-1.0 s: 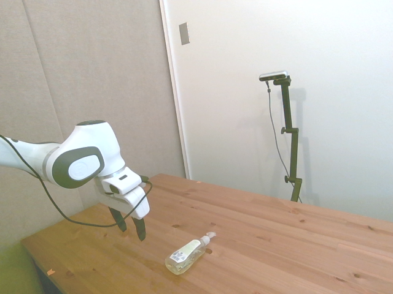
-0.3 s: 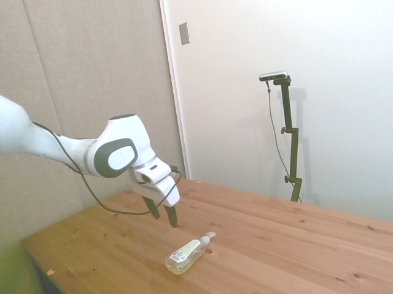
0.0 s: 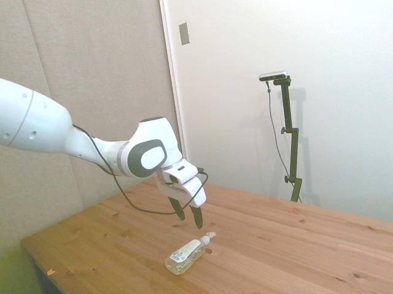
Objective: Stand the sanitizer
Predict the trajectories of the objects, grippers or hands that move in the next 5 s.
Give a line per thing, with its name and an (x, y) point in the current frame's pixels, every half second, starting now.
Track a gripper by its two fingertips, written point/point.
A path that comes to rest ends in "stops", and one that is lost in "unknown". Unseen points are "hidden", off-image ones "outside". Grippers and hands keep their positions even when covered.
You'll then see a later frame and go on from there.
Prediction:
clear sanitizer pump bottle: (187, 255) (187, 255) (188, 255) (188, 254) (195, 246) (203, 235) (211, 225) (231, 205) (249, 210) stops
gripper: (200, 225)/(184, 217) (215, 233)/(199, 225) (222, 245)/(207, 236) (223, 245)/(210, 237) (220, 244)/(212, 237) (217, 238)/(216, 237) (227, 200)/(227, 200) (239, 173)/(239, 172) (252, 186)/(252, 186) (253, 188)/(253, 187) (254, 190)/(252, 187)

